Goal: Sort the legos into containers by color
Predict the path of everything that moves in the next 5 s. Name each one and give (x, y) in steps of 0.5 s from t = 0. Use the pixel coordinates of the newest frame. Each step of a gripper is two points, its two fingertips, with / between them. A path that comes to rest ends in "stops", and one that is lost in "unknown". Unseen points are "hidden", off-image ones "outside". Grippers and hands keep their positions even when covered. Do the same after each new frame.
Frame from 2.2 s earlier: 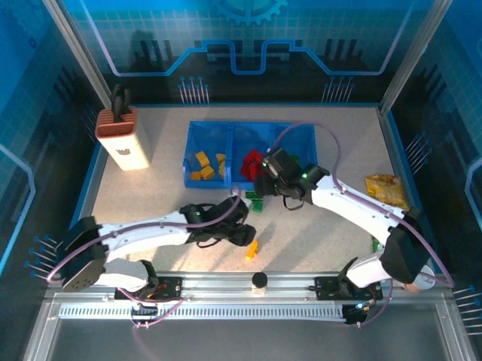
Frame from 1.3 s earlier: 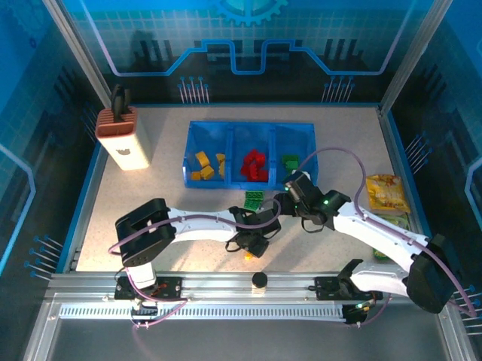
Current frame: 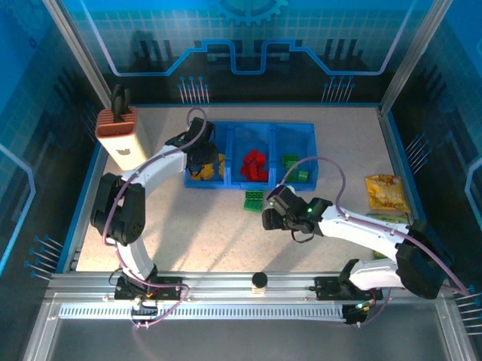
green lego brick: (253, 205) (253, 205) hidden hidden hidden hidden hidden hidden hidden (304, 163) (304, 163)
robot's left gripper: (205, 156)/(212, 155) (199, 152)/(213, 149) (191, 179)/(205, 177) (185, 186)/(199, 184) (184, 187)/(198, 185) (199, 201)/(212, 201) (211, 215)/(225, 217) (224, 213)/(243, 217) (243, 201)/(264, 204) (247, 195)/(267, 199) (244, 196)/(264, 201)
robot's right gripper: (269, 219)/(288, 217) (258, 215)/(281, 213) (243, 206)/(268, 205) (247, 207)/(266, 209) (255, 212)/(271, 212) (285, 183)/(301, 186) (289, 171)/(309, 175) (286, 171)/(311, 175) (298, 185)/(324, 191) (306, 193)/(331, 200) (307, 197)/(333, 204)

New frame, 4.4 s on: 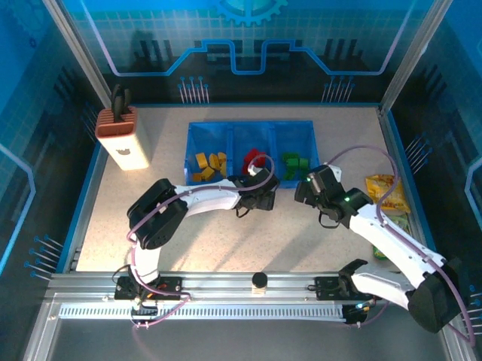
robot's left gripper: (246, 196)/(266, 200) (244, 195)/(263, 200) (243, 194)/(263, 199) (245, 195)/(264, 200) (248, 195)/(263, 200) (278, 155)/(294, 161) (288, 152)/(303, 157) (287, 149)/(306, 156) (271, 143)/(293, 151) (207, 153)/(236, 160) (157, 180)/(187, 182)
robot's right gripper: (304, 191)/(329, 198) (307, 195)/(333, 203) (307, 197)/(333, 204) (309, 198)/(334, 207) (310, 199)/(335, 208) (313, 202)/(338, 211) (320, 206)/(345, 216) (320, 206)/(346, 216) (318, 205)/(346, 212) (318, 194)/(348, 193) (321, 201)/(351, 199)

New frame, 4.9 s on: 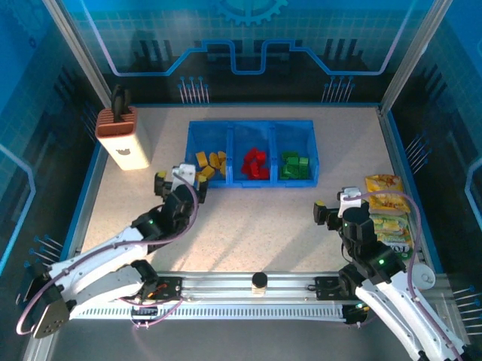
robot's left gripper: (166, 173)/(197, 176) (145, 194)/(173, 193) (143, 189)/(170, 185) (146, 179)/(173, 175) (143, 178)/(170, 173) (158, 171)/(184, 172) (156, 165)/(181, 165) stops
robot's right gripper: (321, 201)/(350, 200) (320, 206)/(349, 203) (323, 194)/(352, 193) (327, 185)/(355, 186) (319, 181)/(346, 180) (310, 173)/(336, 169) (317, 165)/(343, 164) stops

